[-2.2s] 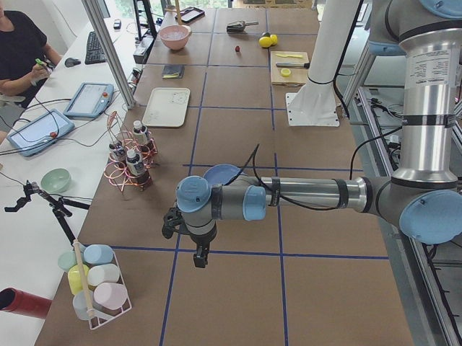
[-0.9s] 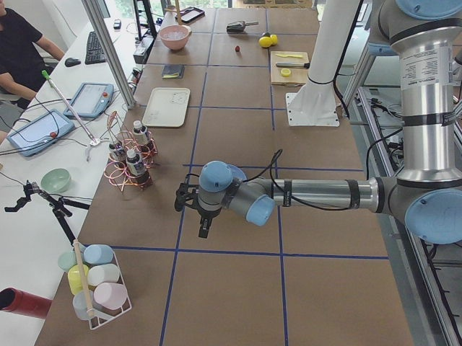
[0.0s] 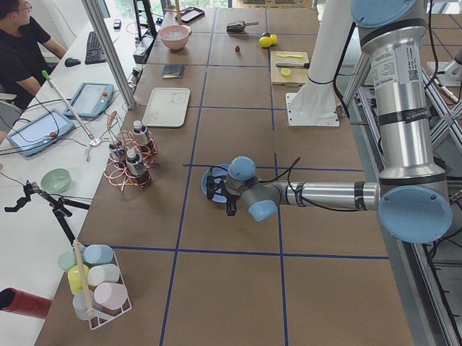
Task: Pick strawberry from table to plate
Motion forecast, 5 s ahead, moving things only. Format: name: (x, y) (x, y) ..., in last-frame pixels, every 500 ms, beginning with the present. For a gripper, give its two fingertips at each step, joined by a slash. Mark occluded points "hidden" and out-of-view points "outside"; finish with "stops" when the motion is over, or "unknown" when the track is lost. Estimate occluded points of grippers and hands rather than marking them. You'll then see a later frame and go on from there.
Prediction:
blue plate: (223, 184) (223, 184) (223, 184) (223, 184) (221, 179) (214, 157) (206, 135) (217, 112) (226, 100) (230, 103) (234, 105)
robot's left gripper: (228, 212)/(228, 192) (225, 209)/(225, 193) (226, 208)/(225, 196) (228, 207)/(228, 198) (228, 201)/(228, 199) (226, 190)/(226, 189) (210, 154)/(210, 153) (220, 117)/(219, 116) (238, 112)/(238, 111) (243, 115)/(241, 111) (237, 120)/(230, 106)

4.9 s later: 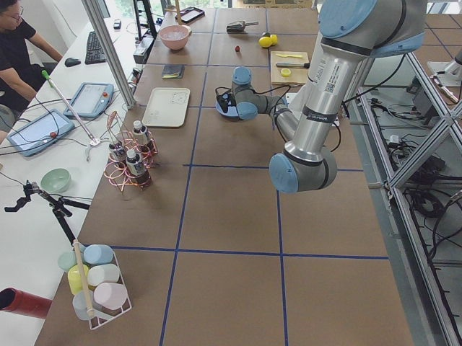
red strawberry: (238, 49) (238, 49) (238, 49) (238, 49) (238, 49) (238, 49) (238, 49) (238, 49) (235, 54) (232, 61) (230, 66)
robot's left gripper: (238, 119)/(231, 106) (225, 119)/(220, 104) (209, 119)/(206, 104) (206, 123)/(203, 108) (206, 124)/(203, 108) (206, 124)/(203, 109) (205, 124)/(203, 108) (205, 124)/(203, 108) (204, 124)/(201, 109) (199, 137)/(199, 122) (193, 155)/(197, 140)
robot's right gripper: (222, 3)/outside (222, 19)/(222, 14) (226, 41)/(227, 35) (235, 47)/(235, 41) (236, 51)/(236, 44) (236, 51)/(236, 47) (237, 51)/(237, 46) (237, 50)/(237, 47) (235, 48)/(235, 46) (227, 54)/(227, 52) (231, 80)/(231, 78)

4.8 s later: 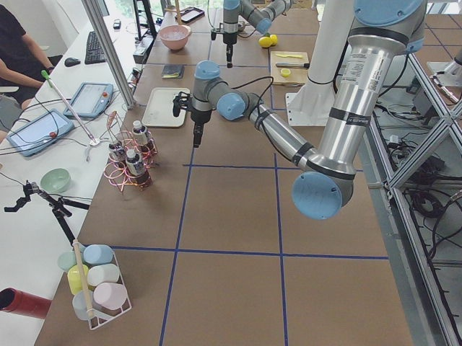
red strawberry: (230, 66) hidden hidden hidden (235, 105) stops
robot's left gripper: (196, 148)/(198, 133) (191, 161)/(196, 146) (189, 163)/(194, 148) (189, 163)/(194, 148) (188, 166)/(193, 151) (183, 183)/(191, 165) (179, 220)/(189, 198) (183, 230)/(193, 207) (185, 232)/(195, 209) (189, 236)/(198, 213) (193, 247)/(199, 222)
robot's right gripper: (229, 68)/(229, 66) (233, 94)/(233, 91) (234, 106)/(234, 102) (234, 107)/(234, 101) (227, 95)/(228, 87) (221, 62)/(221, 56) (220, 31)/(218, 25) (232, 13)/(229, 8) (236, 8)/(234, 3) stops

